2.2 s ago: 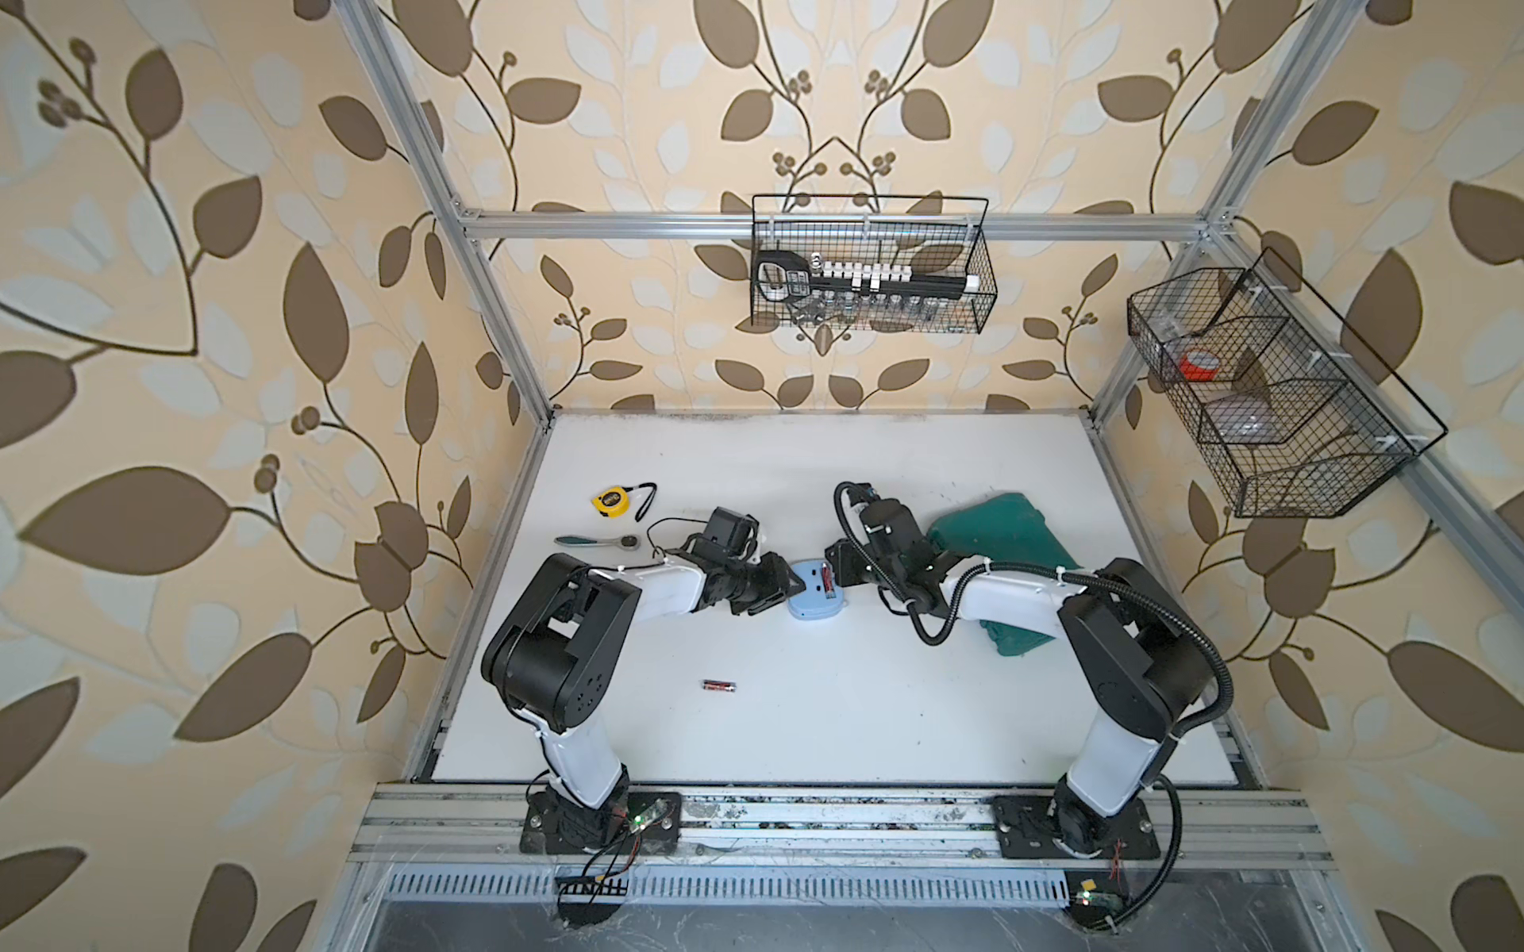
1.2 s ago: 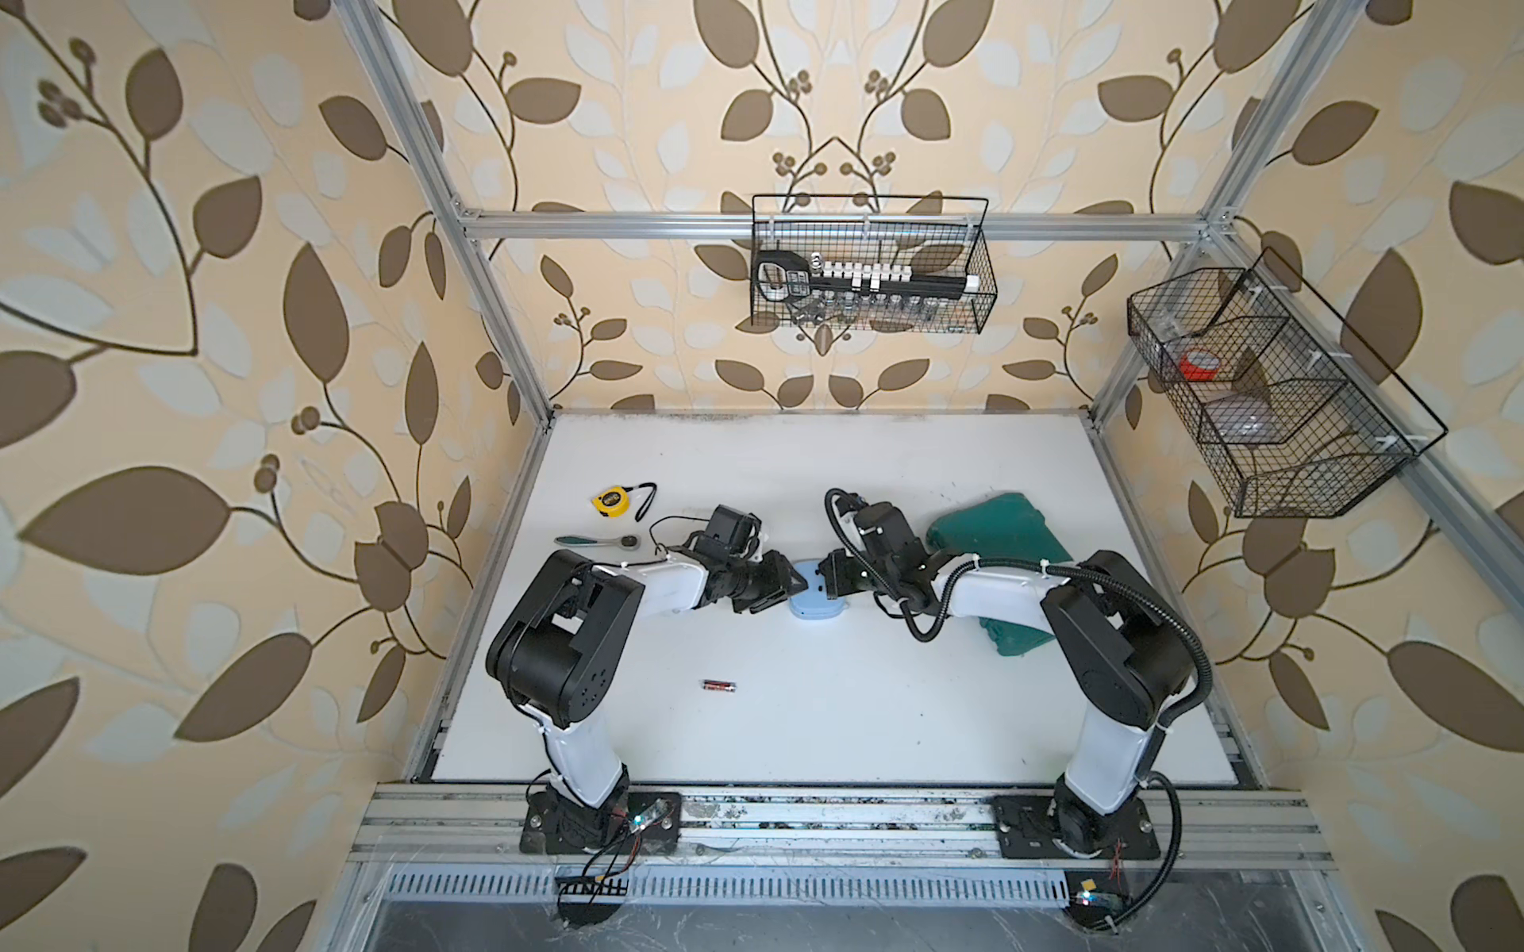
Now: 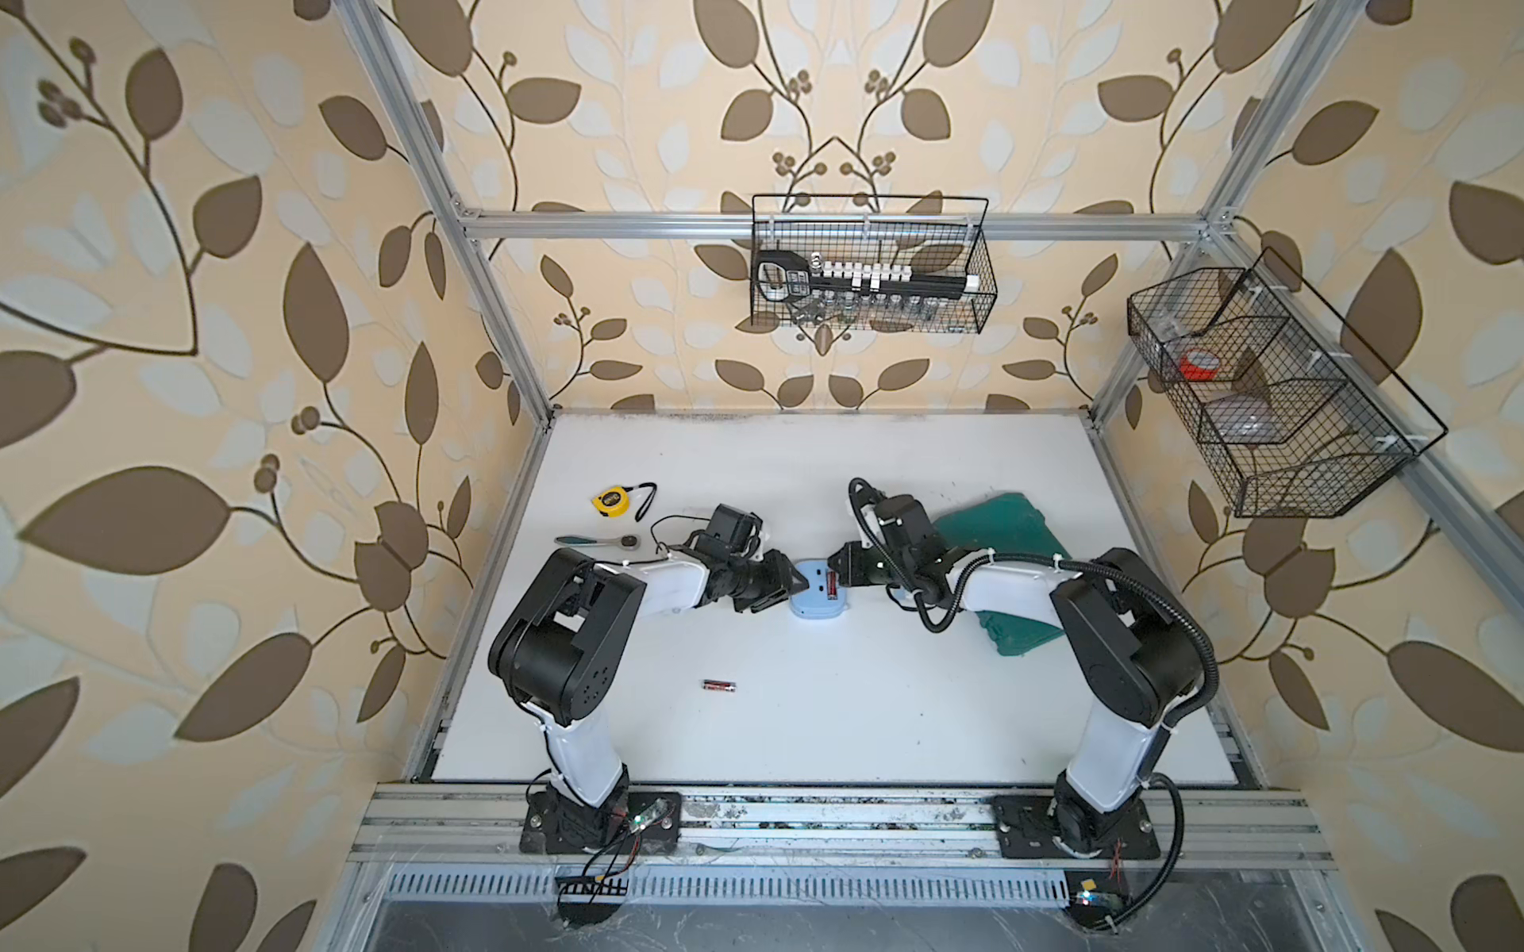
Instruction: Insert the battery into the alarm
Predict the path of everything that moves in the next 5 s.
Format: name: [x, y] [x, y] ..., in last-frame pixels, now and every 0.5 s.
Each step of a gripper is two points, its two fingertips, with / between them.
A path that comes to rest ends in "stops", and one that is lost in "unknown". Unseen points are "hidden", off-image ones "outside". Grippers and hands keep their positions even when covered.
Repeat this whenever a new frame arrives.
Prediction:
light blue battery cover: [903, 585] [903, 585] [903, 585] [903, 585] [903, 585] [903, 585] [902, 585] [898, 581] [898, 576] [869, 578] [831, 580]
robot's right gripper: [829, 562]/[830, 562] [830, 569]/[832, 569] [828, 578]/[830, 577] [857, 547]/[881, 548] [888, 563]/[932, 576] [889, 570]/[913, 578] [900, 582]/[907, 585] [901, 580]/[903, 581] [902, 578]/[904, 579] [879, 577]/[880, 578] [838, 577]/[839, 577]

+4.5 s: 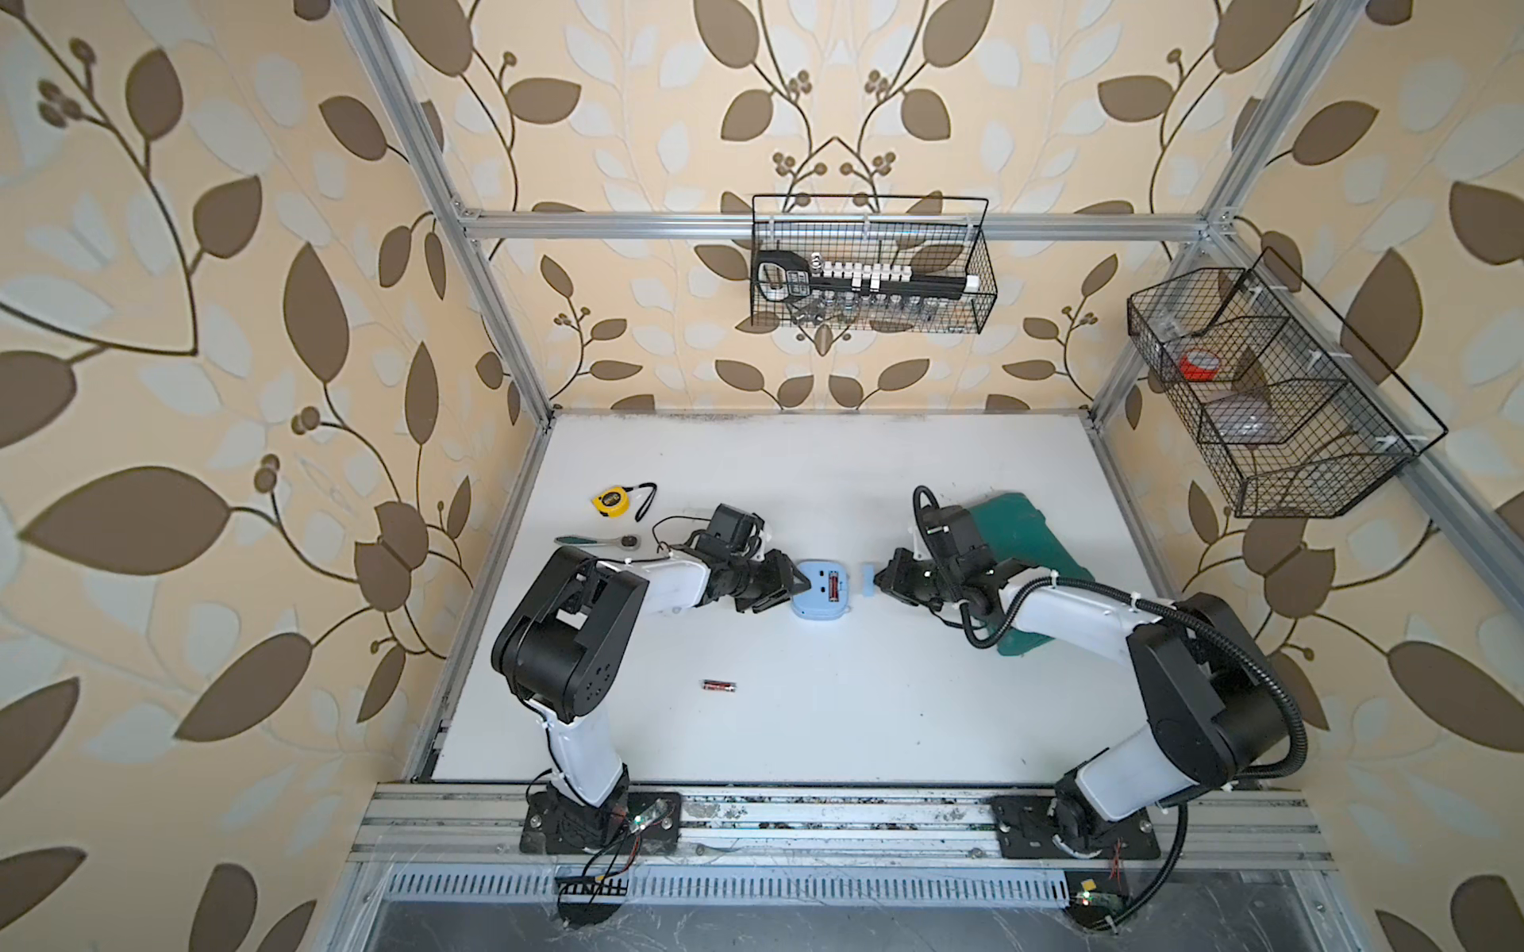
light blue battery cover: [867, 578] [829, 580] stops
robot's right gripper: [876, 579]/[877, 580] [836, 578]/[838, 578] [840, 583]/[841, 584] [843, 583]/[845, 584] [843, 581]/[844, 582] [841, 581]/[843, 582] [840, 579]/[841, 580] [835, 579]/[843, 582] [836, 568]/[859, 578] [836, 576]/[851, 582] [837, 578]/[848, 583]

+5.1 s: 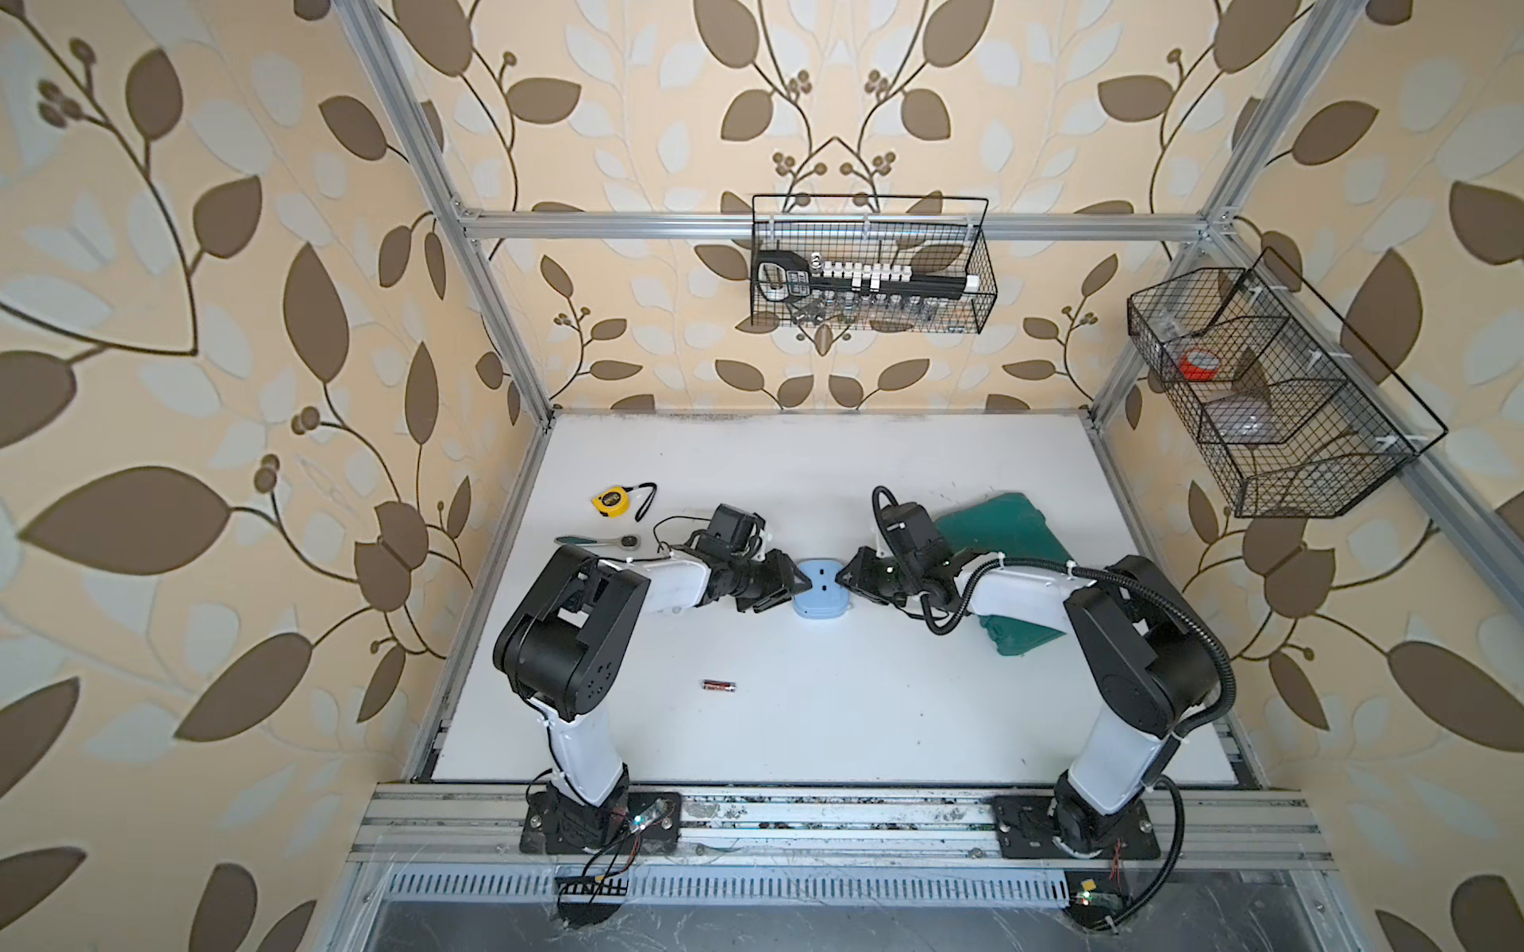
robot's left gripper: [793, 597]/[811, 587] [793, 597]/[811, 587] [793, 597]/[811, 587] [792, 597]/[811, 587] [762, 605]/[803, 585] [703, 593]/[751, 568] [701, 599]/[749, 572] [703, 604]/[751, 578] [734, 594]/[776, 567] [768, 593]/[798, 560] [793, 578]/[805, 557]
robot's right gripper: [837, 579]/[848, 583] [839, 577]/[848, 581] [836, 577]/[853, 583] [838, 577]/[856, 583] [817, 580]/[871, 581] [797, 583]/[855, 577] [792, 595]/[848, 585] [796, 595]/[845, 587] [796, 594]/[844, 586] [800, 586]/[844, 579] [796, 581]/[836, 575]

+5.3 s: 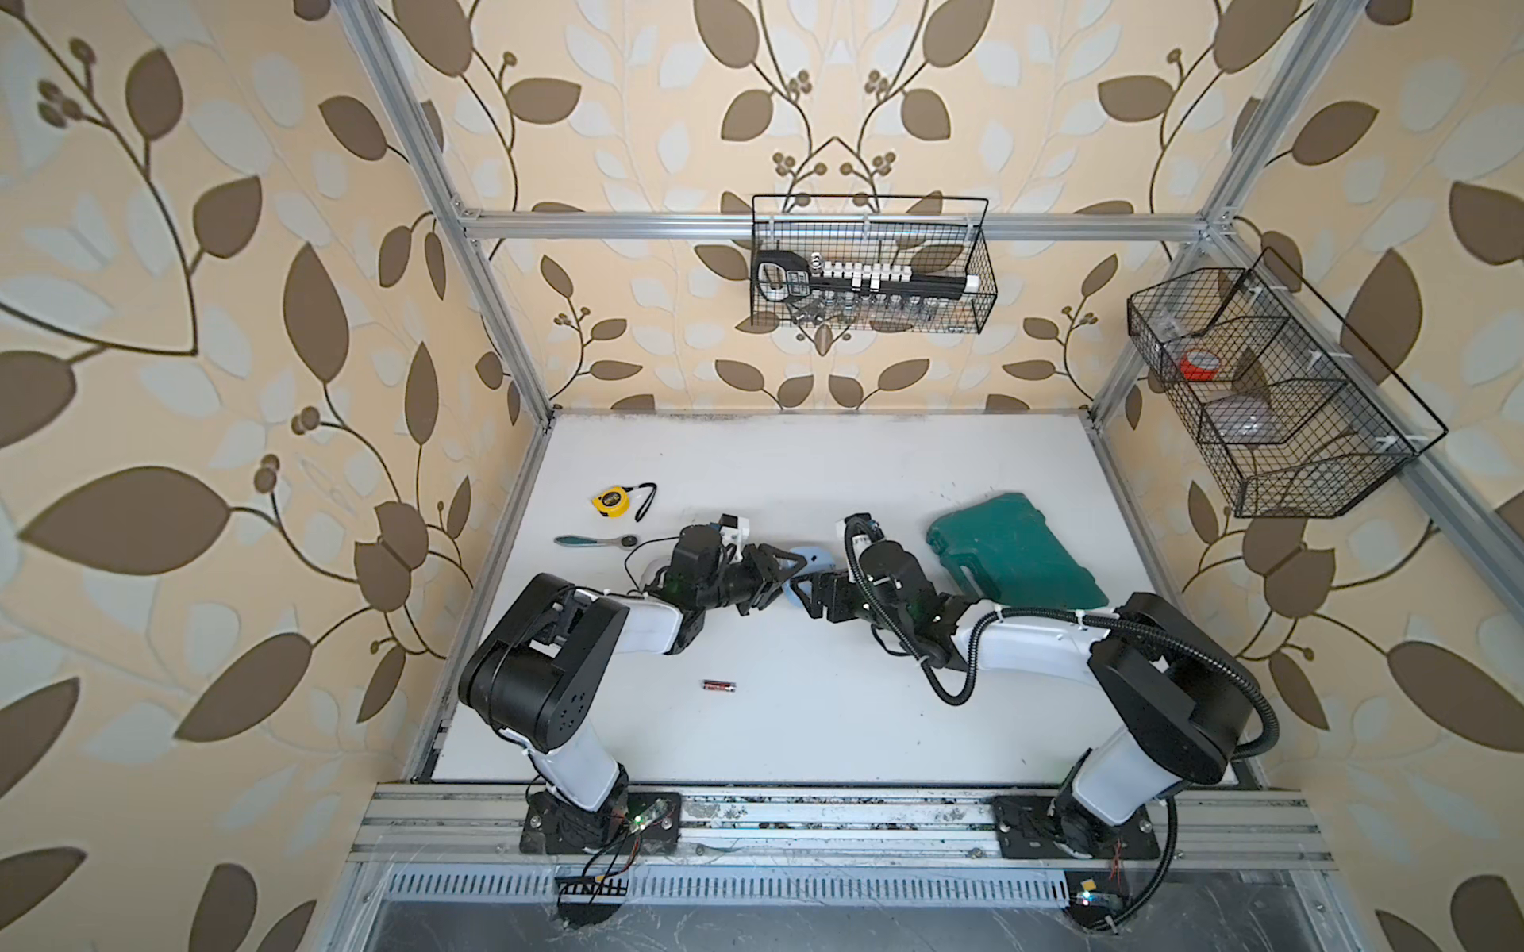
light blue alarm clock: [814, 576] [810, 576] [790, 551] [828, 545] [850, 544] [853, 546] [856, 545] [860, 537] [857, 530] [842, 526] [840, 530]
robot's left gripper: [794, 576]/[804, 561] [791, 577]/[801, 564] [775, 545]/[792, 543] [819, 531]/[837, 549] [852, 547]/[860, 568] [856, 547]/[862, 567] [856, 547]/[862, 571] [847, 550]/[865, 597] [782, 551]/[825, 591] [734, 536]/[788, 556] [716, 539]/[771, 544]
robot's right gripper: [795, 581]/[835, 576] [791, 584]/[836, 577] [834, 539]/[874, 546] [879, 520]/[905, 548] [864, 522]/[881, 556] [866, 534]/[877, 556] [868, 540]/[875, 557] [874, 531]/[882, 547] [872, 520]/[881, 534] [853, 519]/[864, 535] [846, 514]/[871, 546]

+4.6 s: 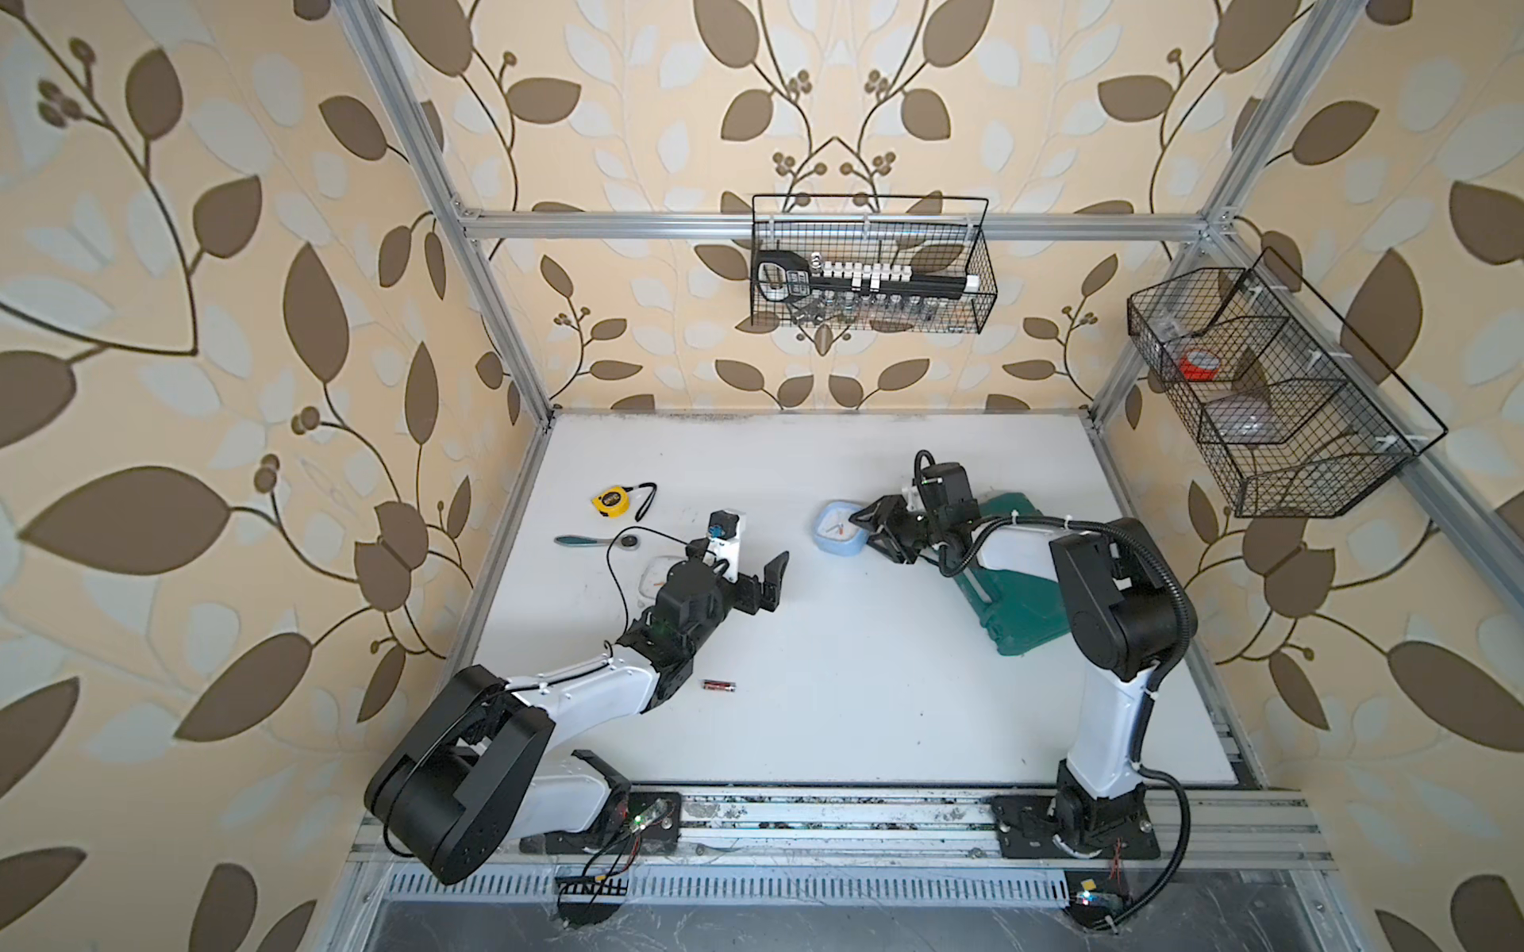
white alarm clock: [669, 583] [669, 583] [669, 583] [669, 583] [670, 582] [671, 581] [680, 567] [687, 559] [690, 565] [698, 572] [708, 574]
robot's left gripper: [731, 537]/[785, 555] [707, 538]/[762, 537] [637, 581]/[682, 545] [623, 634]/[652, 583] [642, 631]/[661, 578] [656, 610]/[667, 561] [666, 589]/[671, 555] [671, 579]/[675, 560] [667, 579]/[673, 562] [675, 583]/[684, 565] [687, 580]/[694, 559]
robot's right gripper: [851, 518]/[866, 539] [847, 516]/[875, 548] [834, 544]/[877, 561] [788, 563]/[836, 556] [779, 563]/[824, 555] [785, 568]/[830, 559] [786, 568]/[829, 560] [784, 574]/[826, 567] [784, 573]/[826, 567] [780, 570]/[823, 556] [722, 614]/[761, 560]

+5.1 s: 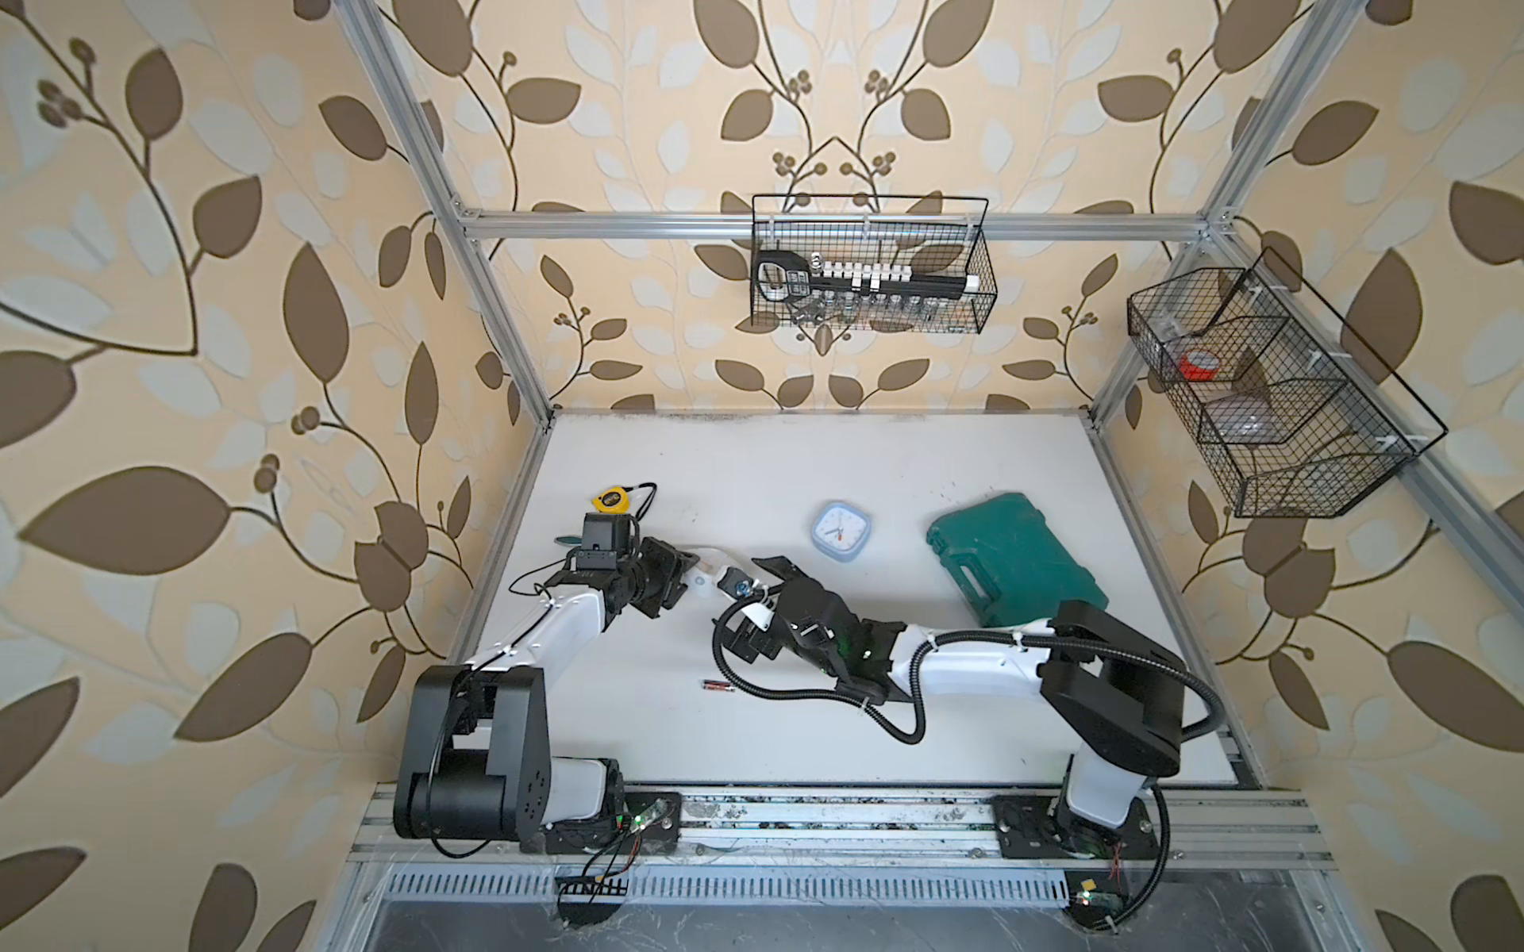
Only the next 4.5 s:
white alarm clock: [710, 574] [712, 574] [712, 574] [715, 577] [718, 577] [734, 574] [779, 574] [822, 578] [831, 591] [832, 596]
robot's left gripper: [688, 581]/[696, 560] [696, 584]/[703, 563] [698, 582]/[705, 561] [700, 582]/[708, 560] [701, 587]/[712, 556] [688, 580]/[709, 528] [687, 562]/[713, 519] [724, 555]/[763, 530] [737, 559]/[781, 544] [738, 562]/[783, 548]
robot's right gripper: [717, 618]/[753, 563] [707, 602]/[733, 552] [710, 598]/[728, 560] [715, 595]/[725, 571] [717, 596]/[726, 574] [730, 589]/[742, 569] [762, 573]/[782, 560] [833, 583]/[848, 588] [849, 585]/[860, 596] [845, 581]/[866, 606]

